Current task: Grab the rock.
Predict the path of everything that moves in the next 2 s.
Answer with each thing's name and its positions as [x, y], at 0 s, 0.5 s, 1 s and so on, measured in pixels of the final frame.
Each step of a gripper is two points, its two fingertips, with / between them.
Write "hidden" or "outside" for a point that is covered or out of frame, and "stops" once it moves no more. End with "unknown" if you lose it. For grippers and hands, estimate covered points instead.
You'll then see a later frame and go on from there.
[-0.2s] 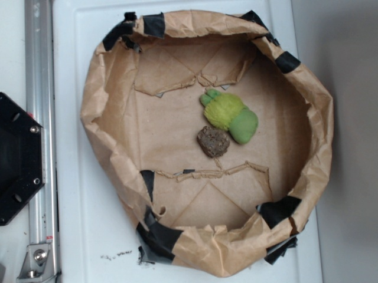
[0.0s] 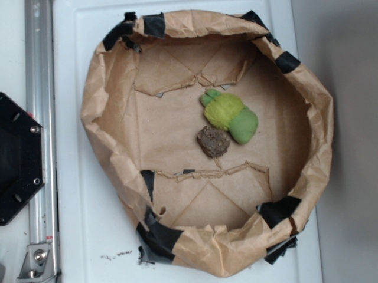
robot's right gripper: outside [54, 91]/[81, 175] [201, 89]/[247, 133] [218, 111]/[252, 152] [197, 127]/[225, 168]

